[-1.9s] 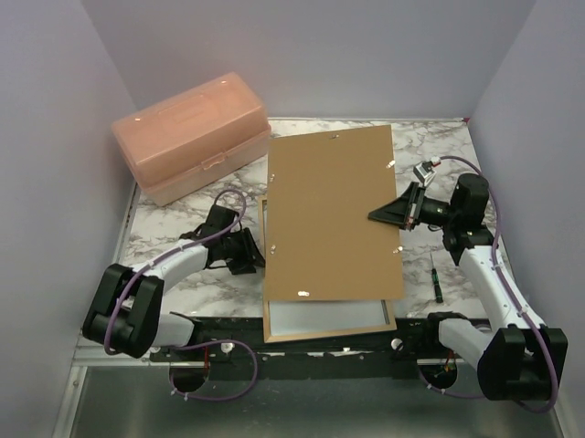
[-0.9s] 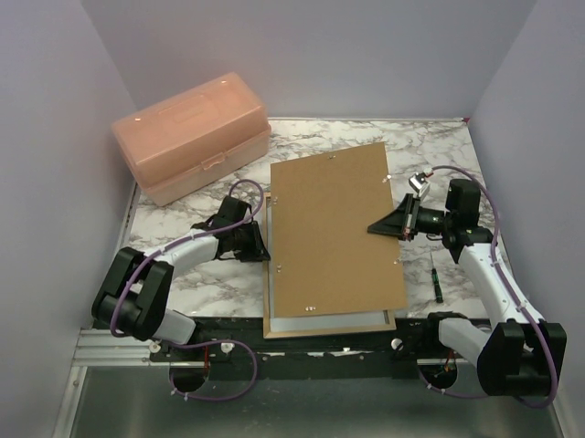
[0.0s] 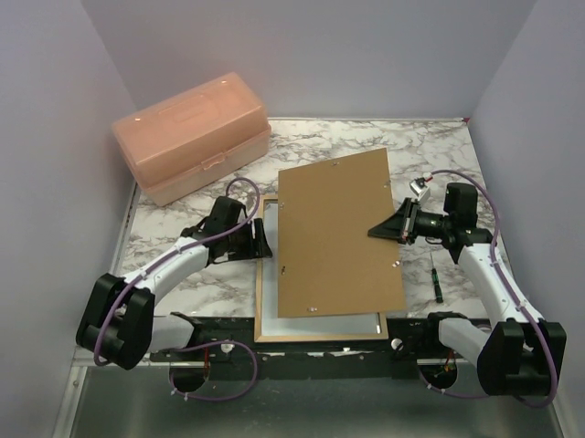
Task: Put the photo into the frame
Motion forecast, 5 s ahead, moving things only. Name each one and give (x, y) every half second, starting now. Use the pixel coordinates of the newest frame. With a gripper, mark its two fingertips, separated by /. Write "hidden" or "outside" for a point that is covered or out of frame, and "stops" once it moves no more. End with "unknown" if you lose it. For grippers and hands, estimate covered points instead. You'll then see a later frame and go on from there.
brown backing board: (335, 233) (334, 243) (333, 251) (331, 253) (327, 254) (324, 252) (321, 250) stops
robot's left gripper: (254, 256)/(271, 254) (248, 265)/(260, 261) (250, 268)/(258, 265) (254, 264)/(260, 262) stops
robot's right gripper: (370, 232)/(370, 232) (369, 240)/(369, 240) (367, 249)/(367, 249) (365, 250)/(365, 250) (359, 252)/(359, 252) (357, 249)/(357, 250) (353, 249)/(353, 249) (352, 251)/(352, 251) (350, 255)/(351, 255) (347, 257)/(353, 263) (340, 252)/(357, 263)

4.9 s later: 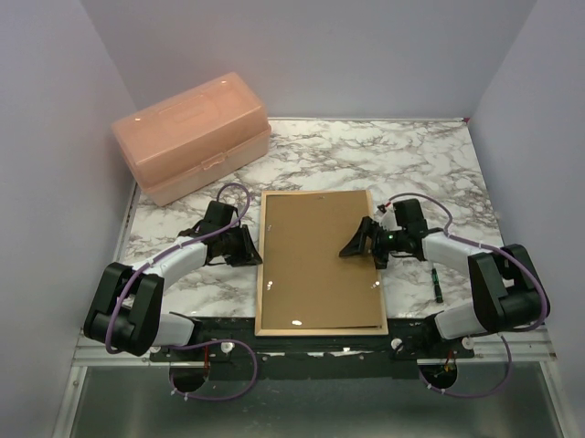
robot's left gripper: (256, 261)/(261, 260) (256, 261)/(261, 260) (254, 262)/(273, 257) (263, 261)/(279, 257) (265, 259)/(272, 257) (264, 258)/(273, 256) (261, 260)/(280, 256) (263, 259)/(273, 257) stops
robot's right gripper: (341, 253)/(356, 263) (339, 251)/(361, 263) (338, 254)/(364, 262) (340, 252)/(369, 260) (342, 252)/(371, 259) (345, 250)/(376, 256) (344, 258)/(375, 262) (346, 260)/(378, 261) (353, 259)/(386, 259) (370, 248)/(401, 258) (370, 260)/(390, 267)

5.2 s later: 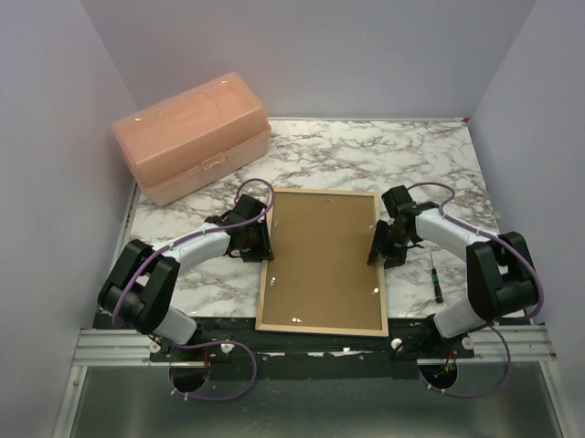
brown backing board: (324, 254) (321, 253) (314, 251) (314, 251) (313, 251) (310, 250) (310, 250) (307, 249) (308, 249) stops
wooden picture frame: (324, 254) (321, 253) (314, 251) (314, 251) (313, 251) (310, 250) (310, 250) (307, 249) (308, 249) stops
robot's left gripper: (263, 259)/(272, 257) (254, 261)/(278, 256) (241, 269)/(268, 264) (242, 269)/(268, 264) (244, 268)/(268, 264) (247, 265)/(271, 261) (247, 265)/(271, 261) (248, 265)/(271, 261) (249, 265)/(272, 261) (255, 265)/(277, 261) (255, 265)/(278, 261)
robot's right gripper: (370, 261)/(384, 266) (362, 258)/(375, 261) (356, 256)/(381, 262) (367, 275)/(381, 280) (366, 284)/(375, 286) (363, 284)/(371, 286) (357, 282)/(371, 285) (364, 282)/(368, 283) (366, 280)/(370, 281) (357, 268)/(383, 272) (364, 230)/(390, 241)

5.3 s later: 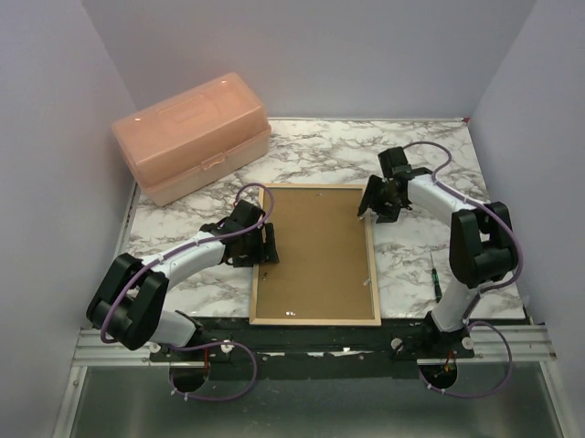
brown backing board: (314, 247) (314, 247) (314, 247) (316, 249) (321, 248) (326, 247) stops
wooden picture frame: (314, 247) (314, 247) (314, 247) (316, 249) (321, 248) (326, 247) stops
robot's left gripper: (255, 265)/(278, 261) (255, 265)/(278, 261) (255, 265)/(278, 261) (255, 264)/(280, 260) (260, 265)/(285, 260) (266, 268)/(291, 264) (266, 272)/(289, 271) (263, 275)/(283, 275) (270, 276)/(271, 276) (267, 277)/(275, 276) (254, 271)/(278, 265)
robot's right gripper: (361, 214)/(378, 221) (360, 214)/(371, 218) (367, 216)/(368, 216) (362, 218)/(377, 220) (357, 235)/(385, 244) (361, 250)/(389, 260) stops

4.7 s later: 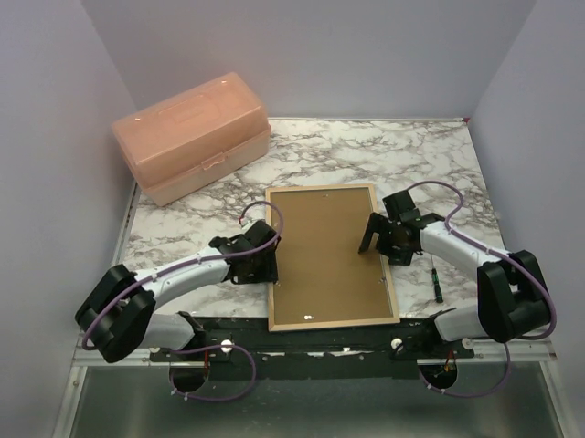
robot's left gripper: (257, 280)/(275, 278) (257, 263)/(281, 258) (262, 245)/(285, 241) (266, 260)/(289, 258) (260, 265)/(288, 262) (259, 230)/(284, 227) (260, 232)/(276, 231) (264, 230)/(268, 230) (252, 229)/(274, 228) (247, 269)/(269, 266) (265, 280)/(285, 277)
robot's right gripper: (361, 250)/(388, 261) (362, 249)/(389, 262) (361, 250)/(387, 263) (360, 263)/(386, 276) (360, 266)/(385, 281) (358, 254)/(383, 268) (357, 253)/(383, 268) (357, 252)/(382, 267) (359, 253)/(384, 267) (362, 260)/(388, 274) (356, 255)/(382, 269)

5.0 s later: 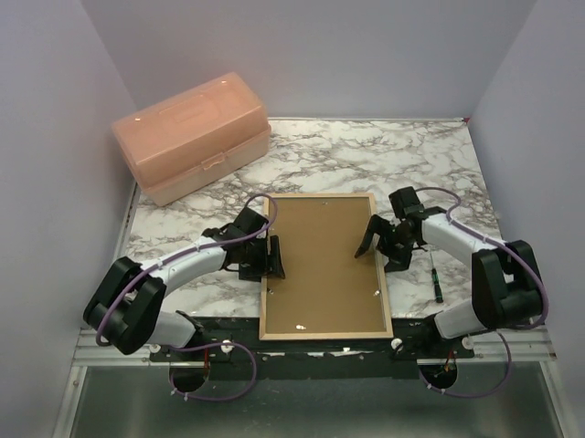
brown backing board: (322, 258) (317, 256) (310, 248) (310, 248) (308, 247) (301, 244) (296, 241) (304, 237) (304, 237) (308, 238) (320, 241)
wooden picture frame: (322, 258) (317, 256) (310, 248) (310, 248) (308, 247) (301, 244) (296, 241) (304, 237) (304, 237) (308, 238) (320, 241)
robot's left gripper: (265, 280)/(285, 276) (268, 292)/(289, 290) (296, 286)/(315, 282) (289, 274)/(308, 269) (270, 253)/(287, 245) (264, 254)/(284, 246) (244, 252)/(268, 246) (220, 251)/(247, 243) (215, 257)/(240, 246) (223, 263)/(248, 254) (239, 284)/(264, 276)
robot's right gripper: (356, 254)/(382, 269) (340, 221)/(366, 231) (307, 192)/(332, 200) (351, 225)/(380, 235) (367, 277)/(390, 287) (369, 270)/(370, 270) (374, 245)/(375, 245) (376, 230)/(404, 239) (359, 253)/(385, 267) (356, 245)/(381, 258) (368, 244)/(397, 254)

